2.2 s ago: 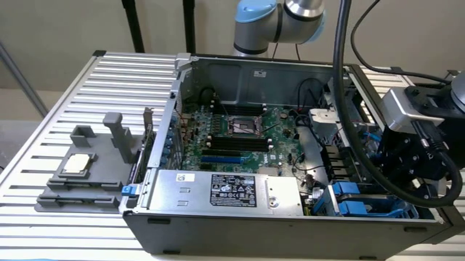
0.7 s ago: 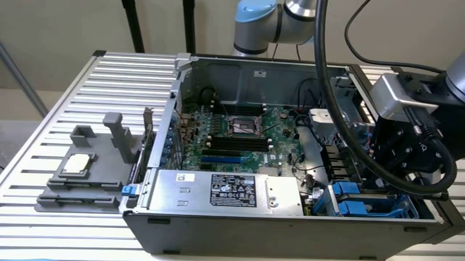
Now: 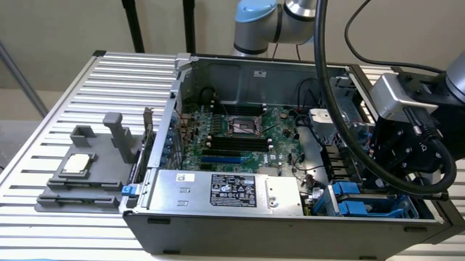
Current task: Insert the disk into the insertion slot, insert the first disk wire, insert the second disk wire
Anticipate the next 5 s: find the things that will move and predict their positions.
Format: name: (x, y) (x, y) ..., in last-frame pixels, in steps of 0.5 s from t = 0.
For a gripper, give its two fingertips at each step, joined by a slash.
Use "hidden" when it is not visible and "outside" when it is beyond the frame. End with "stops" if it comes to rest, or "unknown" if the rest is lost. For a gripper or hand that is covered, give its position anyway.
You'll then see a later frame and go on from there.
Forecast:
disk power cable with black connector: (369, 170) (369, 170) (369, 169) (369, 167) (371, 163) (372, 159) stops
gripper: (368, 178)/(371, 187) (368, 178)/(371, 187) (368, 178)/(371, 187) (373, 173)/(376, 182) (380, 164)/(384, 173) (383, 152)/(387, 161) (378, 144)/(382, 152) (378, 145)/(383, 155) (380, 148)/(386, 160) stops

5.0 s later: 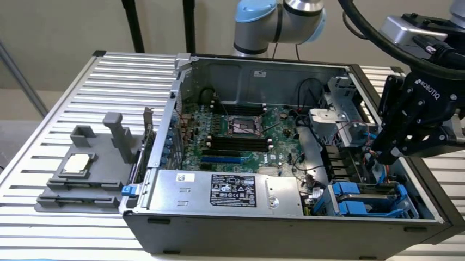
disk power cable with black connector: (371, 158) (371, 159) (371, 159) (371, 160) (370, 161) (370, 162) (370, 164) (370, 167) (371, 170) stops
gripper: (379, 150)/(385, 162) (377, 151)/(384, 163) (376, 149)/(382, 160) (377, 151)/(381, 157) (377, 153)/(379, 156) (372, 154)/(373, 157) (372, 160)/(374, 164) (374, 168)/(376, 171) (374, 172)/(376, 176) (374, 176)/(375, 180) (373, 179)/(374, 183)

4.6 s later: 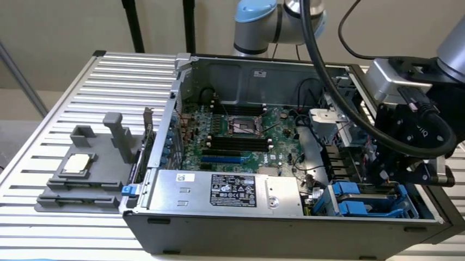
gripper: (373, 177)/(375, 181) (373, 179)/(374, 183) (372, 179)/(373, 183) (370, 180)/(372, 184) (369, 181)/(371, 185) (368, 181)/(370, 185) (368, 182)/(369, 186) (368, 182)/(369, 186) (369, 177)/(372, 186) (367, 174)/(371, 183) (360, 173)/(363, 183)

